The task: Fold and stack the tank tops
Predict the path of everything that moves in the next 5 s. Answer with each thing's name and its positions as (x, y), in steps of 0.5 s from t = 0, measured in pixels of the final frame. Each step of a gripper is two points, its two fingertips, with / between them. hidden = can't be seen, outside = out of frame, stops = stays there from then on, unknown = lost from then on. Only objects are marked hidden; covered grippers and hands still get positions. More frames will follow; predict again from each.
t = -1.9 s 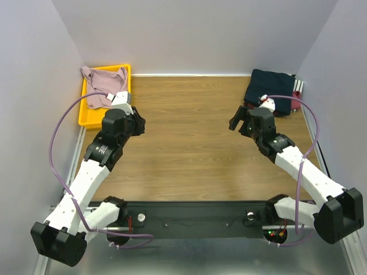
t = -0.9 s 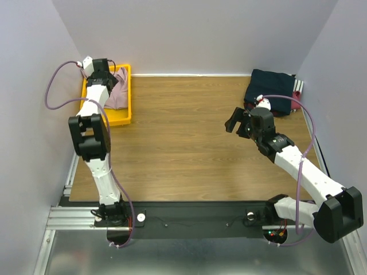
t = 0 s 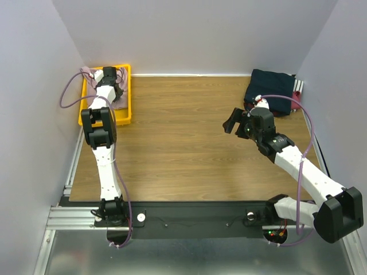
pink tank top: (106, 87) (106, 87) (108, 88) (108, 87) (109, 85) (140, 99) (178, 118) (202, 144) (202, 144) (202, 144) (200, 140)
robot's left gripper: (116, 98)/(117, 97) (115, 92)/(116, 91) (122, 100)/(128, 96) (123, 99)/(124, 98) (109, 94)/(109, 94) (113, 46)/(113, 46) (146, 12)/(146, 12) (174, 140)/(174, 140) (173, 133)/(173, 133) (174, 136)/(174, 136) (169, 129)/(174, 127)
robot's right gripper: (224, 124)/(241, 128) (224, 124)/(241, 128) (224, 124)/(241, 128) (224, 124)/(241, 128) (222, 125)/(239, 129) (220, 124)/(237, 128) (225, 111)/(242, 116) (228, 129)/(245, 135) (228, 154)/(238, 158) (222, 164)/(230, 166) (226, 154)/(226, 154)

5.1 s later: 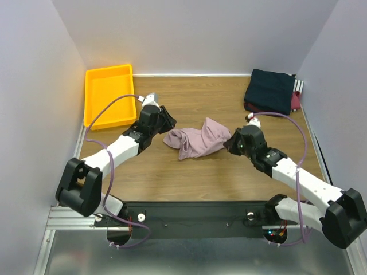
pink tank top: (200, 139) (203, 137) (208, 136) (208, 130) (187, 121) (192, 124) (192, 121) (192, 121) (192, 121) (195, 110) (197, 105)
robot's left gripper: (170, 123)/(176, 121) (182, 152)/(189, 152) (187, 149)/(191, 149) (180, 120)/(180, 120) (162, 82)/(162, 82) (161, 99)/(169, 95) (172, 145)/(179, 142) (179, 144)/(185, 141) (183, 144)/(184, 143) (171, 102)/(171, 102) (134, 75)/(134, 75)
robot's right gripper: (225, 143)/(225, 143) (224, 126)/(224, 126) (225, 121)/(225, 121) (229, 113)/(229, 113) (237, 105)/(237, 105) (246, 117)/(246, 117) (244, 125)/(244, 125) (243, 125)/(243, 125) (243, 126)/(243, 126) (253, 103)/(253, 103) (265, 63)/(265, 63)

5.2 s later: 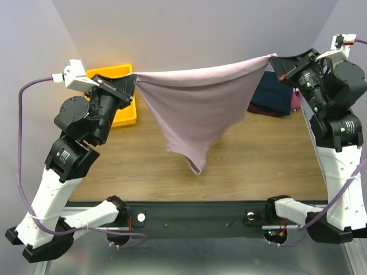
pink tank top: (198, 105) (195, 93) (196, 60) (200, 110) (202, 122) (202, 123) (202, 124) (203, 126) stops
robot's left gripper: (134, 76)/(134, 76) (144, 38)/(144, 38) (143, 30)/(143, 30) (167, 135)/(167, 135) (167, 152)/(167, 152) (162, 158)/(162, 158) (161, 161)/(161, 161) (166, 167)/(166, 167) (163, 155)/(168, 151) (149, 110)/(153, 107) (138, 116)/(141, 113)
robot's right gripper: (273, 58)/(273, 58) (248, 43)/(248, 43) (256, 40)/(256, 40) (241, 144)/(241, 144) (241, 155)/(246, 162) (244, 158)/(248, 162) (246, 160)/(246, 160) (257, 155)/(258, 156) (254, 144)/(263, 154) (230, 145)/(241, 151) (218, 141)/(230, 146)

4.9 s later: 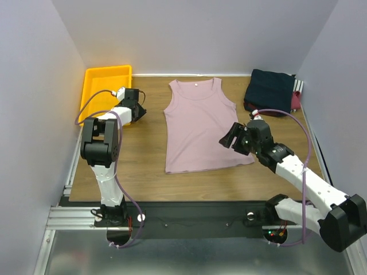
pink tank top: (204, 128) (204, 128) (204, 128) (204, 128) (204, 128) (205, 129) (207, 132) (206, 133) (201, 135) (192, 137) (197, 137)
robot's left gripper: (139, 116)/(143, 113) (133, 114)/(137, 110) (145, 108)/(150, 104) (155, 108)/(163, 104) (156, 107)/(163, 103) (155, 114)/(162, 109) (161, 124)/(169, 120) (161, 127)/(167, 122) (158, 123)/(158, 123) (155, 110)/(155, 110) (171, 110)/(171, 110)
robot's right gripper: (220, 141)/(232, 146) (211, 148)/(223, 151) (181, 160)/(194, 159) (163, 169)/(171, 167) (165, 169)/(169, 168) (173, 173)/(174, 173) (181, 181)/(181, 181) (180, 181)/(180, 181) (165, 183)/(165, 183) (160, 179)/(160, 179) (183, 172)/(183, 172)

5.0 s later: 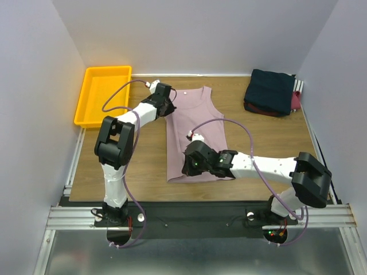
pink tank top: (197, 137) (199, 138) (200, 139) (201, 142) (201, 142) (201, 142) (201, 143) (198, 146) stops
robot's left gripper: (171, 110)/(171, 110) (179, 114)/(179, 114) (182, 117)/(182, 117) (181, 111)/(188, 109) (193, 129)/(197, 128) (205, 158)/(209, 158) (203, 163)/(206, 163) (194, 171)/(198, 171) (212, 172)/(219, 174) (228, 190)/(236, 193) (229, 191)/(237, 194)
robot's right gripper: (183, 172)/(183, 172) (193, 178)/(193, 178) (197, 182)/(197, 182) (194, 179)/(203, 179) (223, 122)/(230, 125) (222, 120)/(229, 122) (224, 123)/(231, 125) (229, 132)/(236, 134) (229, 129)/(235, 131) (245, 122)/(250, 125) (242, 123)/(247, 126)

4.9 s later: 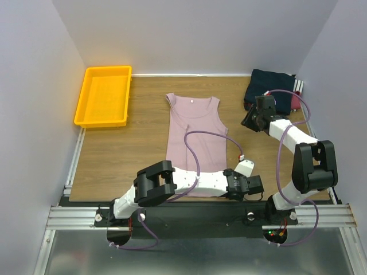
pink tank top: (196, 147) (196, 147) (196, 147) (196, 147) (196, 147) (196, 147) (193, 147) (188, 147) stops
robot's left gripper: (229, 191)/(237, 194) (231, 192)/(235, 193) (227, 193)/(227, 193) (225, 188)/(225, 188) (227, 189)/(227, 189) (226, 188)/(226, 188) (216, 187)/(216, 187) (203, 186)/(203, 186) (194, 190)/(194, 190) (192, 191)/(192, 191) (188, 190)/(192, 189)
robot's right gripper: (242, 123)/(248, 126) (240, 123)/(245, 126) (232, 125)/(238, 127) (224, 130)/(231, 132) (224, 132)/(229, 134) (227, 131)/(228, 131) (220, 124)/(220, 124) (205, 122)/(205, 122) (195, 123)/(195, 123) (195, 123)/(195, 123) (192, 123)/(196, 123)

